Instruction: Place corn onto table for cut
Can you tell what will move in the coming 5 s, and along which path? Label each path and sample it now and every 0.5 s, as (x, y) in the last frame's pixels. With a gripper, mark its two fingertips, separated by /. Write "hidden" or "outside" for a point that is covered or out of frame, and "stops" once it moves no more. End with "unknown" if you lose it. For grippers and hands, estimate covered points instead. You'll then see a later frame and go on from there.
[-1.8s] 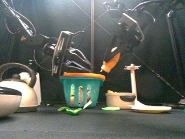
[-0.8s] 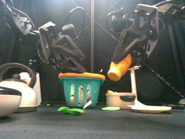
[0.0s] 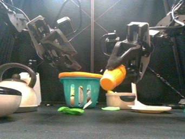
yellow toy corn cob: (113, 77) (111, 96) (108, 104) (132, 106) (141, 106) (150, 106) (155, 107) (153, 107) (152, 107) (152, 107) (149, 107)
robot's left gripper: (76, 63)/(68, 46) (76, 64)/(68, 47) (76, 64)/(68, 47) (76, 64)/(68, 47) (74, 66)/(66, 49) (74, 66)/(66, 50) (73, 68)/(66, 52) stops
robot's right gripper: (110, 60)/(112, 80) (108, 79)/(110, 96) (102, 88)/(107, 103) (98, 81)/(105, 93) (130, 61)/(133, 80) (182, 82)/(182, 86) (175, 97)/(175, 98) (157, 100)/(158, 101) (150, 98)/(151, 100) (165, 102)/(166, 103) (164, 96)/(165, 98)

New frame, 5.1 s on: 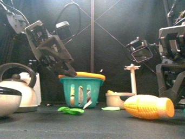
yellow toy corn cob: (148, 107) (132, 109) (121, 109) (119, 109) (119, 109) (119, 109) (119, 109) (119, 109) (121, 109) (123, 110) (122, 110)
robot's left gripper: (73, 69)/(66, 53) (73, 69)/(65, 53) (68, 70)/(58, 52) (70, 70)/(55, 44) (76, 80)/(68, 51) (75, 94)/(78, 68) (68, 100)/(80, 76) (63, 105)/(76, 84) (70, 105)/(84, 86) (76, 105)/(90, 87) (77, 104)/(91, 87)
robot's right gripper: (165, 96)/(166, 98) (171, 91)/(171, 94) (155, 85)/(156, 88) (150, 83)/(151, 86) (149, 90)/(150, 93) (150, 98)/(151, 100) (149, 98)/(150, 101) (147, 98)/(149, 100) (146, 100)/(147, 102) (141, 99)/(142, 101) (139, 96)/(140, 99)

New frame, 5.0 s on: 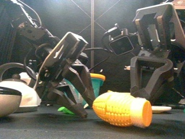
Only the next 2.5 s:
robot's left gripper: (77, 104)/(91, 87) (69, 105)/(84, 89) (65, 103)/(82, 84) (70, 105)/(88, 85) (71, 106)/(89, 86) (73, 107)/(91, 88)
robot's right gripper: (139, 96)/(140, 99) (141, 97)/(142, 99) (141, 97)/(143, 99) (139, 94)/(140, 97) (140, 93)/(141, 95) (138, 88)/(140, 91)

